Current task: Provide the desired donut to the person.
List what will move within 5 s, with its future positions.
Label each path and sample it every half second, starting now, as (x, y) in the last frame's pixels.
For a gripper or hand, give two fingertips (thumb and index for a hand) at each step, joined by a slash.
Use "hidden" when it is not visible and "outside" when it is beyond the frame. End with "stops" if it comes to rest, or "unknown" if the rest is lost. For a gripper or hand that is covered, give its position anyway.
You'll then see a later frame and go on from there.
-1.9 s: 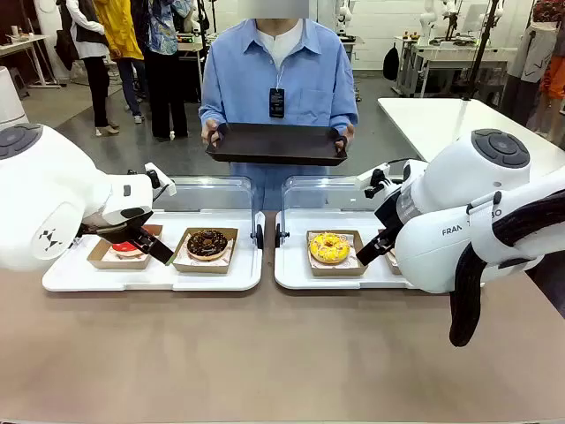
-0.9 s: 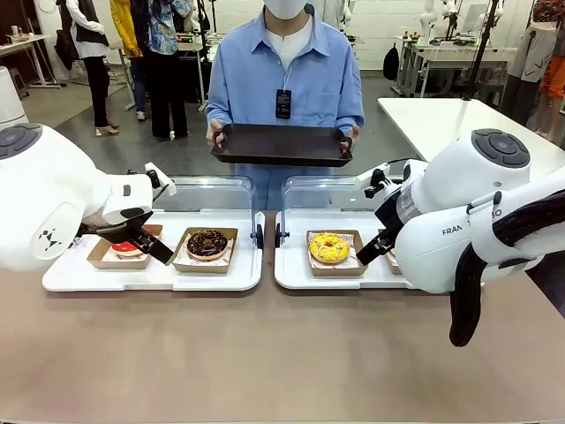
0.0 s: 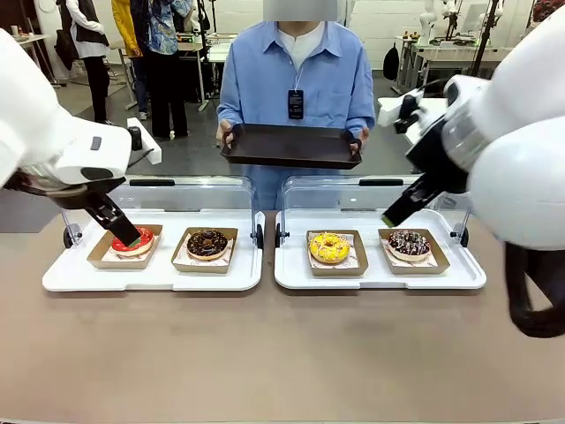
black serving tray: (291, 147) (283, 145) (283, 144) (281, 143) (278, 143) (279, 142) (281, 140) (283, 135) (280, 133) (275, 135) (272, 137)
hand on the left: (230, 128)/(230, 144) (222, 126)/(221, 142) (220, 126)/(220, 142) (219, 126)/(218, 142) (216, 124)/(216, 140) (215, 123)/(213, 140) (213, 123)/(211, 140) (206, 116)/(194, 140) (203, 138)/(193, 166) (205, 149)/(200, 178) (198, 149)/(193, 179)
hand on the right: (365, 131)/(352, 148) (356, 129)/(343, 146) (354, 127)/(343, 145) (349, 127)/(341, 144) (341, 130)/(338, 143) (340, 129)/(340, 143) (338, 127)/(342, 143) (340, 123)/(344, 141) (337, 117)/(341, 134) (331, 118)/(336, 135) (327, 120)/(333, 137)
robot's left gripper: (132, 243)/(103, 212) (128, 243)/(98, 210) (113, 206)/(97, 198) (42, 166)/(52, 189) (23, 168)/(27, 192) (31, 164)/(28, 180) (27, 180)/(25, 181) (17, 210)/(18, 199) (11, 222)/(16, 202) stops
robot's right gripper: (421, 194)/(388, 221) (435, 191)/(401, 220) (451, 173)/(433, 173) (499, 144)/(507, 108) (507, 153)/(511, 120) (508, 142)/(512, 118) (506, 144)/(512, 130) (509, 173)/(516, 172) (516, 180)/(526, 187) stops

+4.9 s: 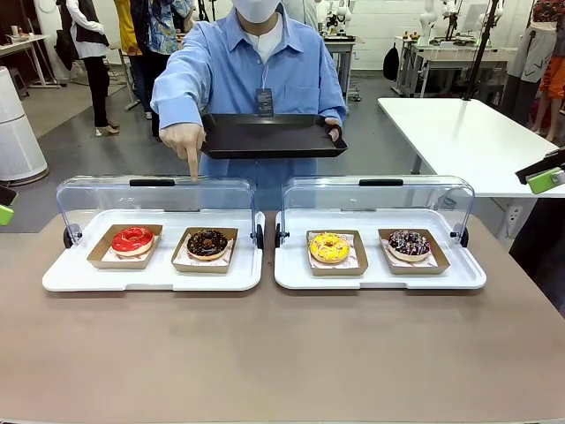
hand on the left: (200, 149)/(194, 179) (194, 148)/(188, 178) (196, 147)/(191, 177) (199, 145)/(195, 175) (204, 140)/(200, 170) stops
hand on the right: (327, 120)/(333, 137) (328, 122)/(335, 139) (327, 122)/(334, 139) (329, 122)/(335, 139) (336, 122)/(341, 139) stops
robot's left gripper: (9, 221)/(14, 202) (9, 221)/(14, 202) (9, 221)/(14, 202) (9, 221)/(14, 202) (16, 227)/(23, 204) (132, 271)/(145, 230) (161, 289)/(175, 256) (164, 282)/(178, 251) (165, 284)/(178, 255) (172, 282)/(184, 255) (176, 281)/(186, 258)

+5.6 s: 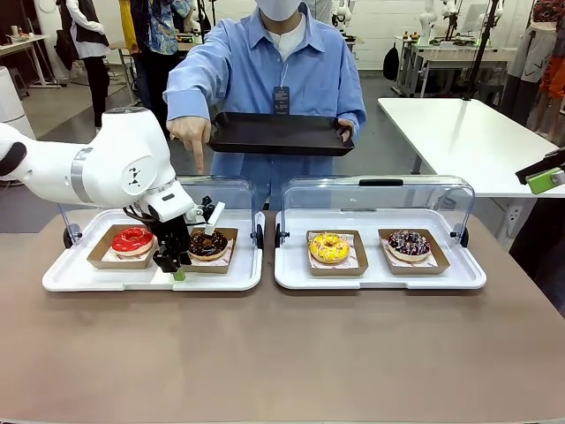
chocolate sprinkle donut in cardboard box: (206, 249) (204, 253) (206, 251) (192, 226) (179, 179) (177, 154) (178, 154) (179, 155) (179, 155) (213, 143) (224, 145)
black serving tray: (281, 134) (281, 134) (281, 133) (281, 135) (278, 140) (278, 139) (272, 149) (267, 158) (262, 164) stops
hand on the left: (207, 142)/(200, 173) (207, 143)/(200, 174) (207, 142)/(203, 173) (195, 124)/(188, 138) (218, 124)/(211, 139) (218, 126)/(209, 137) (206, 130)/(197, 144) (194, 134)/(184, 151) (185, 136)/(175, 155) (180, 138)/(176, 160) (180, 137)/(178, 160)
hand on the right: (339, 121)/(344, 138) (340, 120)/(345, 137) (340, 120)/(345, 137) (341, 124)/(346, 140) (340, 128)/(344, 144) (342, 125)/(346, 142) (341, 131)/(347, 150) (340, 137)/(348, 158) stops
robot's left gripper: (181, 277)/(185, 267) (184, 275)/(185, 274) (185, 272)/(185, 272) (173, 240)/(173, 240) (154, 192)/(154, 192) (151, 167)/(151, 166) (152, 168)/(152, 167) (152, 168)/(152, 167) (152, 168)/(152, 167) (190, 151)/(190, 150) (207, 160)/(207, 159)

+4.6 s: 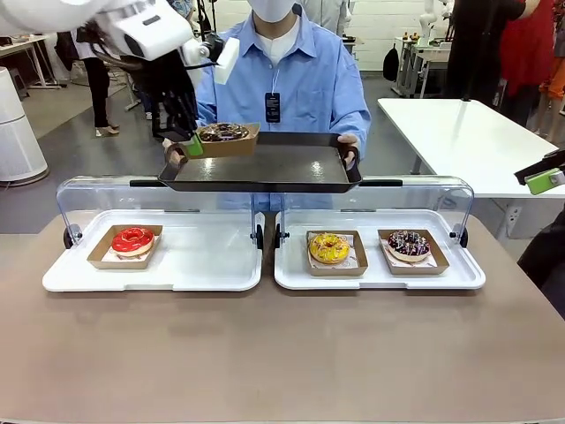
chocolate sprinkle donut in cardboard box: (222, 140) (225, 147) (226, 155) (225, 157) (224, 156) (223, 154) (222, 152) (230, 141) (240, 140) (246, 150) (252, 149)
black serving tray: (260, 163) (262, 161) (262, 160) (261, 160) (259, 159) (258, 157) (257, 155) (263, 144) (270, 143) (274, 152) (280, 152)
hand on the left: (179, 139)/(177, 161) (180, 137)/(178, 160) (181, 137)/(179, 160) (181, 136)/(178, 160) (180, 135)/(177, 159) (178, 135)/(176, 158) (177, 135)/(175, 157) (191, 129)/(185, 146) (206, 131)/(200, 145) (214, 141)/(209, 155) (218, 138)/(215, 153)
hand on the right: (338, 139)/(348, 160) (338, 137)/(348, 158) (338, 137)/(347, 158) (337, 137)/(346, 158) (336, 136)/(344, 157) (334, 134)/(342, 155) (331, 132)/(340, 153) (331, 124)/(340, 142) (331, 128)/(339, 143) (332, 139)/(340, 152) (338, 141)/(345, 155)
robot's left gripper: (197, 151)/(197, 151) (207, 159)/(207, 158) (201, 165)/(207, 148) (198, 164)/(208, 140) (192, 160)/(203, 136) (172, 156)/(188, 132) (88, 186)/(117, 157) (62, 199)/(91, 167) (65, 201)/(94, 170) (66, 200)/(95, 170) (15, 168)/(60, 146)

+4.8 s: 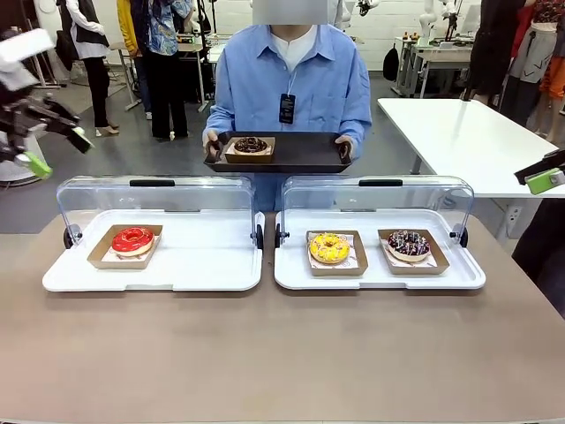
chocolate sprinkle donut in cardboard box: (250, 149) (255, 149) (255, 147) (250, 146) (247, 145) (246, 145) (244, 146) (239, 141) (233, 137) (229, 139) (224, 140)
black serving tray: (278, 152) (284, 151) (283, 150) (279, 148) (276, 148) (275, 148) (273, 148) (267, 144) (262, 141) (258, 142) (254, 143)
hand on the left: (216, 139)/(213, 154) (220, 136)/(218, 151) (217, 134)/(218, 150) (213, 133)/(214, 148) (212, 132)/(211, 148) (212, 133)/(210, 148) (212, 134)/(209, 149) (207, 132)/(204, 146) (202, 130)/(199, 144) (197, 131)/(194, 146) (193, 133)/(190, 148)
hand on the right: (335, 140)/(343, 155) (341, 141)/(348, 155) (340, 140)/(347, 154) (336, 137)/(344, 152) (334, 135)/(341, 151) (333, 135)/(341, 150) (345, 120)/(349, 140) (344, 123)/(350, 138) (334, 138)/(343, 149) (332, 145)/(341, 165) (330, 153)/(338, 181)
robot's left gripper: (51, 178)/(89, 154) outside/(25, 141) outside/(5, 152) outside stops

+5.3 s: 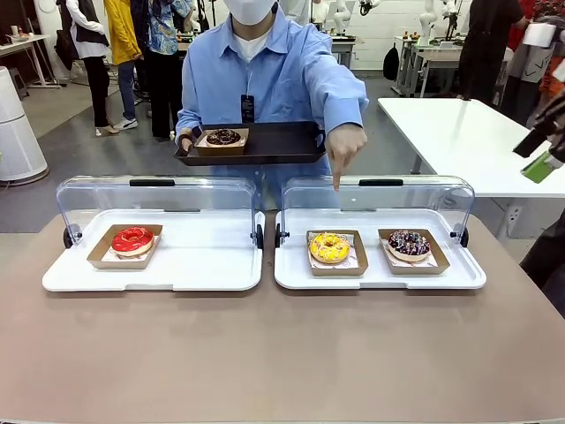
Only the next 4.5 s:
chocolate sprinkle donut in cardboard box: (222, 141) (226, 141) (230, 141) (234, 140) stops
black serving tray: (252, 143) (255, 143) (259, 144) stops
hand on the left: (190, 133)/(187, 149) (194, 133)/(191, 148) (199, 132)/(195, 147) (203, 131)/(199, 146) stops
hand on the right: (329, 157)/(336, 190) (331, 153)/(337, 185) (333, 149)/(337, 179) (335, 145)/(337, 175) stops
robot's right gripper: (516, 156)/(525, 178) (464, 163)/(468, 196) (404, 203)/(406, 237) (402, 205)/(402, 238) (399, 206)/(400, 239) (363, 227)/(365, 262) (351, 243)/(352, 277) (351, 243)/(352, 277) (345, 237)/(348, 272) (353, 243)/(357, 276)

